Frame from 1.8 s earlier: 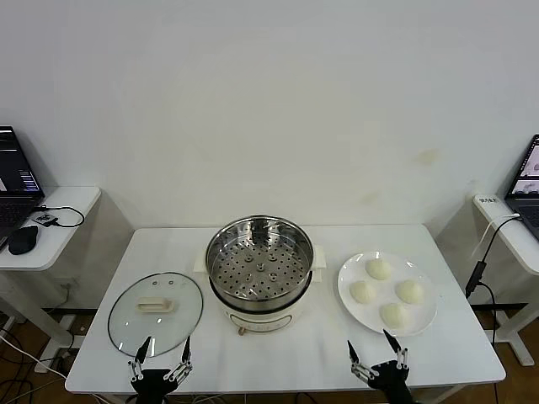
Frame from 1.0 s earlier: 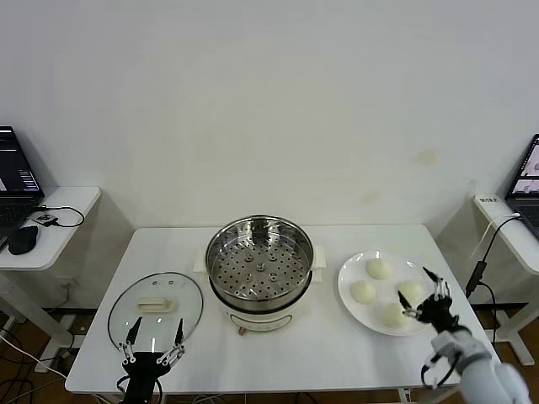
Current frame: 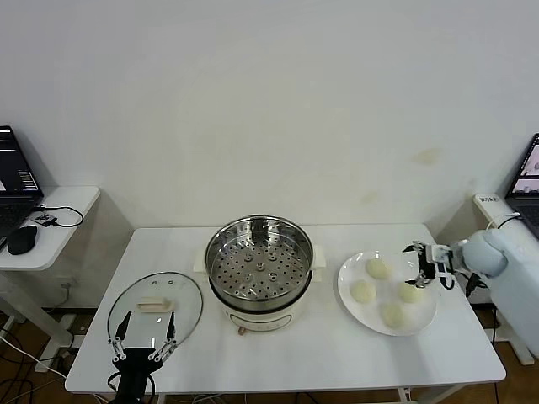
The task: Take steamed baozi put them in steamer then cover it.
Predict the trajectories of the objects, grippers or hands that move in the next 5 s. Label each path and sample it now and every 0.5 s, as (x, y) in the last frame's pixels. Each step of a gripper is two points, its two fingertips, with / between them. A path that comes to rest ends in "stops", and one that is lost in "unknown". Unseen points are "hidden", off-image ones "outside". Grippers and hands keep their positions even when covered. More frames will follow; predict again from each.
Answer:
white baozi: (379, 268) (379, 268) (379, 268) (378, 268) (379, 255) (356, 214) (295, 197) (259, 229) (256, 242) stops
robot's right gripper: (397, 254)/(400, 282) (386, 255)/(392, 281) (379, 257)/(386, 282) (379, 259)/(384, 277) (378, 238)/(383, 257) (340, 190)/(347, 211) (271, 196)/(284, 216) (250, 228)/(269, 241) (246, 238)/(266, 247) (245, 233)/(270, 243) (256, 209)/(280, 229)

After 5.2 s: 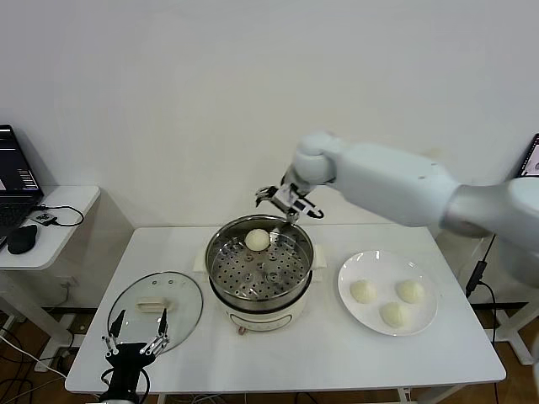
white baozi: (363, 291) (363, 291) (363, 291) (363, 291) (363, 291) (363, 290) (363, 284) (362, 244) (297, 220) (246, 241) (236, 255)
robot's left gripper: (125, 312)/(165, 311) (128, 310)/(167, 310) (126, 314)/(165, 313) (123, 314)/(163, 313) (123, 313)/(163, 312) (124, 313)/(164, 312) (123, 311)/(164, 311) (124, 307)/(165, 307) (119, 306)/(161, 306) (116, 304)/(158, 303) (116, 304)/(157, 302)
robot's right gripper: (278, 202)/(298, 227) (357, 235)/(371, 265) (380, 269)/(392, 299) (373, 278)/(383, 307) (364, 280)/(371, 304) (361, 281)/(367, 301) (366, 270)/(371, 290) (350, 221)/(355, 243) (283, 212)/(287, 235) (244, 237)/(246, 259) (234, 249)/(235, 271)

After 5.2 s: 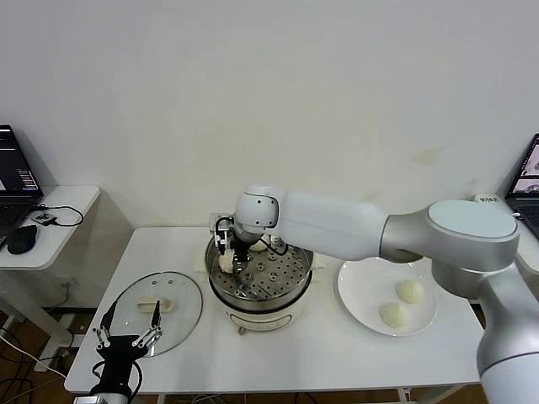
white baozi: (394, 315) (394, 315) (394, 315) (394, 315) (394, 315) (394, 315) (394, 315) (393, 314) (381, 298) (351, 258) (321, 218)
robot's right gripper: (234, 249)/(235, 272) (252, 231)/(255, 262) (334, 232)/(343, 265) (408, 284)/(420, 318) (413, 295)/(424, 328) (406, 298)/(415, 329) (399, 299)/(407, 328) (395, 305)/(401, 328) (396, 297)/(400, 317) (384, 245)/(387, 266) (318, 200)/(323, 222)

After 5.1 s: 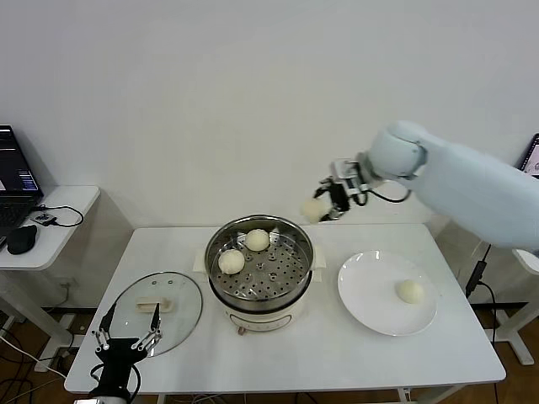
white baozi: (315, 210) (280, 241) (255, 269) (258, 282) stops
robot's left gripper: (114, 306)/(156, 305) (109, 306)/(152, 305) (109, 308)/(151, 305) (110, 308)/(152, 306) (109, 306)/(151, 304) (106, 299)/(148, 298) (110, 298)/(152, 298) (108, 301)/(150, 300) stops
robot's right gripper: (302, 204)/(309, 225) (256, 239)/(269, 257) (249, 264)/(268, 276) (250, 277)/(271, 287) (249, 265)/(279, 279) (283, 227)/(306, 252) (372, 241)/(386, 271) (414, 268)/(425, 299) (420, 275)/(429, 304) (414, 280)/(420, 306) (411, 280)/(415, 301)

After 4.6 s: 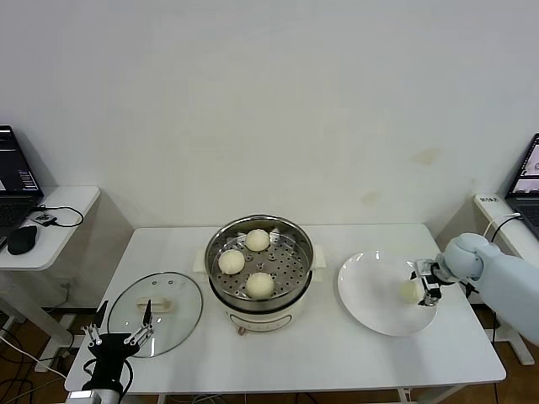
white baozi: (410, 291) (409, 290) (408, 280) (390, 245) (330, 214) (294, 237) (281, 251) (281, 258) stops
robot's left gripper: (107, 302)/(149, 301) (106, 302)/(148, 301) (107, 300)/(148, 299) (110, 295)/(151, 295) (108, 297)/(150, 296) (107, 297)/(149, 296) (106, 297)/(148, 296) (106, 297)/(148, 296) (108, 295)/(150, 295) (107, 296)/(149, 296) (100, 284)/(137, 297)
robot's right gripper: (414, 280)/(420, 305) (410, 280)/(414, 301) (412, 276)/(416, 295) (393, 231)/(396, 251) (328, 204)/(329, 226) (290, 230)/(290, 251) (286, 246)/(286, 267) (288, 238)/(287, 266) (293, 214)/(286, 245) (321, 198)/(299, 223) (408, 224)/(374, 232)

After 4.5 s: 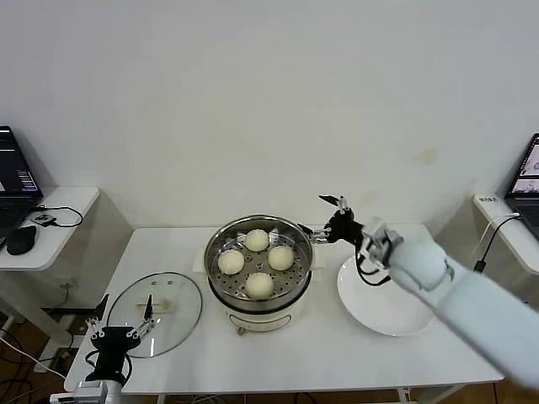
glass lid with cream handle: (156, 314) (156, 314) (156, 314) (156, 314) (156, 313) (156, 313) (153, 310) (148, 307) (133, 297) (140, 278) (177, 261)
robot's left gripper: (107, 296)/(149, 296) (100, 284)/(137, 297) (127, 291)/(141, 311) (136, 289)/(144, 310) (145, 282)/(152, 303) (148, 274)/(155, 295) (151, 279)/(154, 290) (150, 283)/(151, 284) (128, 273)/(129, 274) (129, 248)/(130, 250) (170, 229)/(171, 230)
robot's right gripper: (321, 198)/(299, 223) (408, 224)/(374, 232) (464, 278)/(425, 278) (471, 300)/(432, 298) (468, 310)/(429, 307) (466, 315)/(427, 313) (462, 317)/(424, 314) (457, 316)/(419, 314) (451, 314)/(414, 314) (442, 317)/(404, 318) (442, 322)/(404, 323)

